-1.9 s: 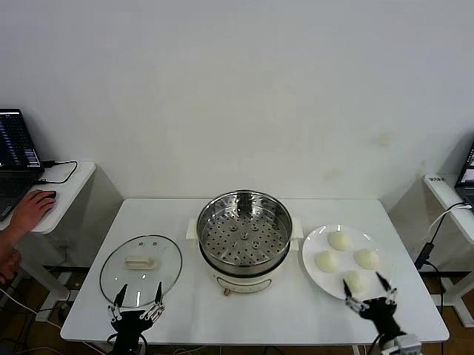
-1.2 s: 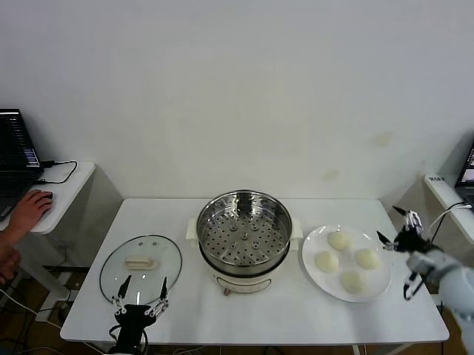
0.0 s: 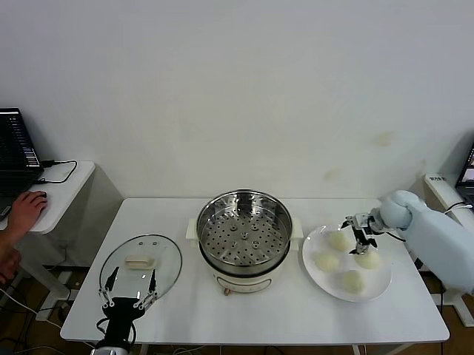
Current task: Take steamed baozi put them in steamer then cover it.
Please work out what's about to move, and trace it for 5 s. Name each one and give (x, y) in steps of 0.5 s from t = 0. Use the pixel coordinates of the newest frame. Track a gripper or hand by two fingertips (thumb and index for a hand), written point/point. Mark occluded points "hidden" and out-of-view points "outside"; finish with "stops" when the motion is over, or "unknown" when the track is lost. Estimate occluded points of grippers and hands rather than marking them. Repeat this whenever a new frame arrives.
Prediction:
white baozi: (340, 240) (340, 240) (340, 240) (339, 237) (337, 215) (304, 183) (267, 190) (244, 204) (241, 209) stops
robot's left gripper: (119, 266)/(155, 269) (118, 265)/(154, 268) (117, 266)/(153, 269) (117, 265)/(154, 268) (121, 261)/(157, 265) (119, 255)/(156, 258) (114, 254)/(152, 257) (111, 253)/(149, 256) (114, 252)/(152, 255) (113, 247)/(151, 250) (118, 243)/(155, 247)
robot's right gripper: (345, 228)/(351, 252) (342, 224)/(347, 247) (341, 231)/(345, 248) (341, 227)/(345, 243) (338, 198)/(343, 215) (295, 166)/(302, 184) (251, 185)/(264, 200) (240, 199)/(255, 208) (235, 196)/(258, 208) (276, 176)/(293, 200) (336, 214)/(345, 243)

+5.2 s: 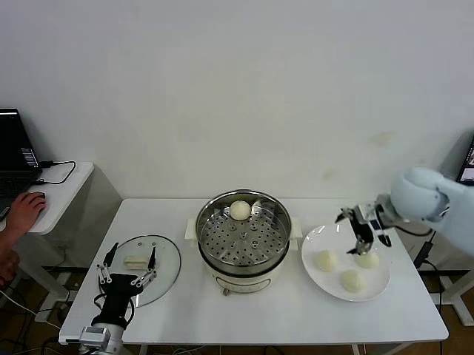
white baozi: (327, 261) (327, 261) (327, 261) (328, 257) (328, 243) (314, 207) (252, 202) (226, 223) (218, 230) stops
robot's left gripper: (118, 242)/(155, 247) (112, 243)/(150, 248) (111, 243)/(149, 247) (112, 244)/(150, 248) (114, 242)/(152, 246) (115, 238)/(153, 243) (110, 235)/(149, 239) (109, 235)/(149, 239) (110, 235)/(149, 238) (116, 235)/(154, 240) (119, 239)/(156, 244)
robot's right gripper: (343, 227)/(351, 256) (341, 241)/(348, 267) (331, 246)/(337, 271) (326, 250)/(329, 267) (336, 232)/(338, 247) (307, 185)/(309, 203) (249, 199)/(250, 216) (226, 218)/(227, 235) (227, 211)/(228, 237) (290, 199)/(298, 227) (360, 236)/(369, 265)

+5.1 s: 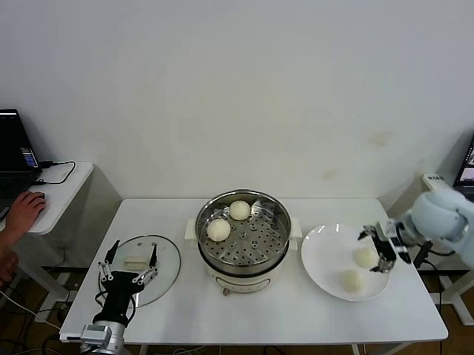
white baozi: (353, 281) (353, 281) (353, 281) (354, 280) (353, 254) (304, 225) (256, 211) (241, 238) (240, 247) stops
robot's left gripper: (119, 239)/(156, 244) (117, 241)/(154, 246) (117, 243)/(154, 247) (118, 242)/(155, 247) (117, 240)/(154, 244) (114, 238)/(152, 242) (105, 237)/(145, 241) (103, 237)/(143, 240) (104, 236)/(144, 239) (104, 233)/(143, 237) (113, 232)/(151, 237)
robot's right gripper: (366, 245)/(374, 274) (363, 263)/(371, 292) (356, 266)/(362, 293) (355, 270)/(359, 289) (355, 238)/(358, 257) (311, 179)/(315, 199) (250, 204)/(262, 222) (234, 233)/(251, 246) (231, 238)/(255, 253) (259, 202)/(279, 226) (346, 205)/(356, 233)

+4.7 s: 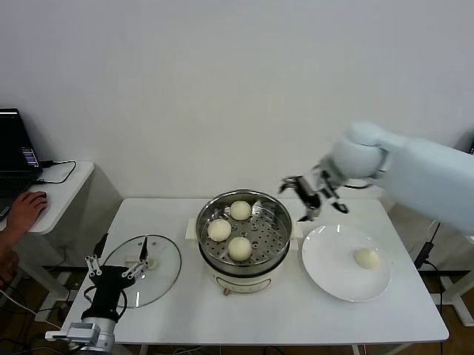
white baozi: (367, 258) (367, 258) (367, 258) (367, 258) (366, 257) (366, 248) (353, 215) (304, 189) (288, 204) (272, 219) (264, 229)
robot's right gripper: (292, 193)/(307, 221) (367, 218)/(375, 247) (377, 235)/(383, 261) (367, 243)/(372, 267) (365, 247)/(369, 267) (369, 243)/(372, 260) (357, 200)/(360, 218) (291, 179)/(294, 199) (268, 203)/(270, 223) (265, 217)/(266, 235) (268, 210)/(268, 236)

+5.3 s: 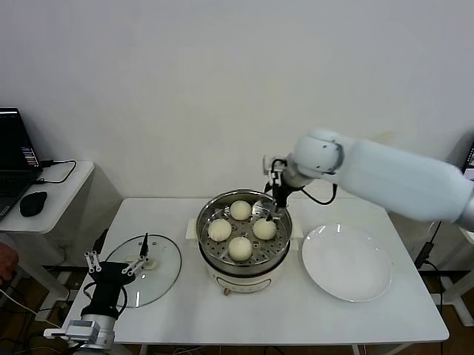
glass lid with cream handle: (141, 271) (141, 271) (141, 271) (141, 271) (141, 271) (141, 271) (141, 271) (141, 271) (140, 270) (136, 268) (130, 249)
robot's left gripper: (107, 228)/(147, 233) (106, 230)/(144, 234) (109, 232)/(146, 238) (114, 235)/(137, 251) (123, 247)/(127, 264) (131, 246)/(132, 263) (138, 245)/(138, 262) (138, 239)/(139, 257) (139, 242)/(140, 251) (138, 244)/(138, 246) (118, 227)/(118, 229)
robot's right gripper: (270, 192)/(270, 219) (290, 165)/(278, 194) (317, 143)/(289, 163) (433, 221)/(396, 221) (457, 256)/(418, 251) (462, 270)/(422, 263) (461, 275)/(421, 267) (457, 276)/(417, 269) (450, 277)/(411, 271) (445, 274)/(407, 268) (436, 267)/(398, 264)

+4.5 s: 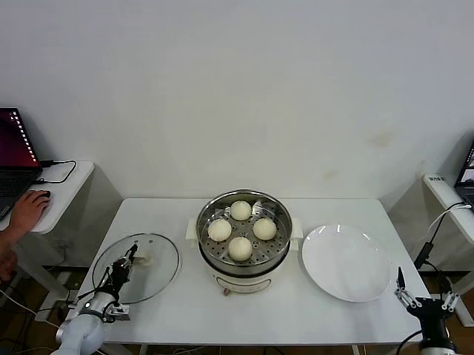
glass lid with cream handle: (136, 268) (130, 249) (144, 232) (190, 221) (224, 219) (238, 224) (244, 227) stops
human hand on the left: (11, 252)/(16, 260) (11, 252)/(16, 260) (11, 252)/(16, 260) (12, 251)/(18, 259) (15, 248)/(23, 254) (18, 245)/(29, 249) (19, 243)/(32, 246) (19, 242)/(32, 245) (19, 242)/(32, 245) (19, 243)/(33, 246) (17, 244)/(31, 249)
robot's left gripper: (138, 244)/(138, 246) (118, 227)/(118, 229) (135, 200)/(136, 202) (190, 192)/(190, 194) (226, 187)/(226, 189) (243, 193)/(243, 195) (246, 198)/(246, 200) (246, 197)/(246, 202) (239, 196)/(242, 214) (197, 208)/(220, 229) (142, 246)/(177, 253)
robot's right gripper: (445, 274)/(407, 268) (436, 267)/(398, 264) (424, 265)/(387, 263) (411, 266)/(375, 265) (407, 267)/(371, 265) (405, 267)/(370, 266) (404, 267)/(369, 266) (403, 267)/(368, 267) (402, 268)/(367, 267) (400, 269)/(364, 269) (388, 273)/(354, 276)

